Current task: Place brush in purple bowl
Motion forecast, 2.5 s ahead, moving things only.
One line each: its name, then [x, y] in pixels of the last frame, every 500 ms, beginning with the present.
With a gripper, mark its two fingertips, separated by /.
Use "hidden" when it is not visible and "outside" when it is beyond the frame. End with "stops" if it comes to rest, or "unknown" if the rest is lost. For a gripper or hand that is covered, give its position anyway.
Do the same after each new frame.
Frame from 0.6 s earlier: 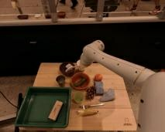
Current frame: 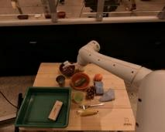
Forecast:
robot's right gripper: [79, 66]/[79, 65] [75, 66]/[76, 65] [71, 66]/[72, 65] [70, 67]/[71, 66] [70, 67]/[70, 66] [68, 71]/[71, 65]

